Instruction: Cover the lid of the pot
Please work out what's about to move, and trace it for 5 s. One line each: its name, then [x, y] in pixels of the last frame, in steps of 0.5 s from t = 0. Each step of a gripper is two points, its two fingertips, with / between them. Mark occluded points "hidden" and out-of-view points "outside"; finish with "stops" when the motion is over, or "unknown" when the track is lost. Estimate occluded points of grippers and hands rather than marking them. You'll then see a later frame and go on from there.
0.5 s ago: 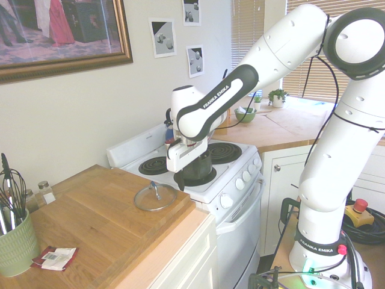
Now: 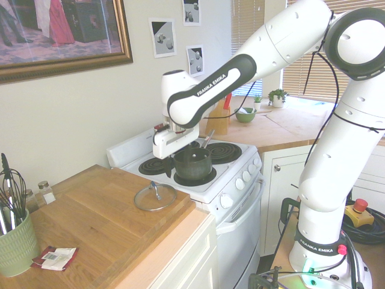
glass pot lid: [155, 197] [155, 197] [155, 197] [155, 197] [155, 197] [156, 196] [156, 196] [155, 194] [152, 173] [164, 159] [179, 155]
robot gripper: [170, 178]/[188, 164] [155, 185]/[176, 173] [140, 192]/[165, 183] [139, 197]/[164, 188] [141, 197]/[163, 189] [146, 194]/[160, 189] [150, 190]/[157, 188] [150, 188]/[155, 187] [148, 167]/[152, 166] [160, 152]/[164, 151] [175, 148]/[179, 147]

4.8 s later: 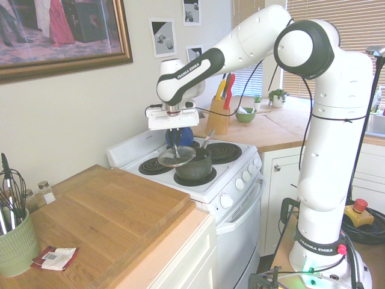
glass pot lid: [177, 156] [183, 153] [189, 150] [192, 148] stops
robot gripper: [173, 149]/[177, 148] [179, 146]/[183, 145] [185, 143]/[189, 143] [189, 141]/[193, 141] [188, 143]/[191, 143] [187, 144]/[190, 144] [186, 144]/[190, 143] [187, 145]/[191, 145] [188, 143]/[192, 143] [188, 142]/[192, 141] [188, 145]/[192, 144]

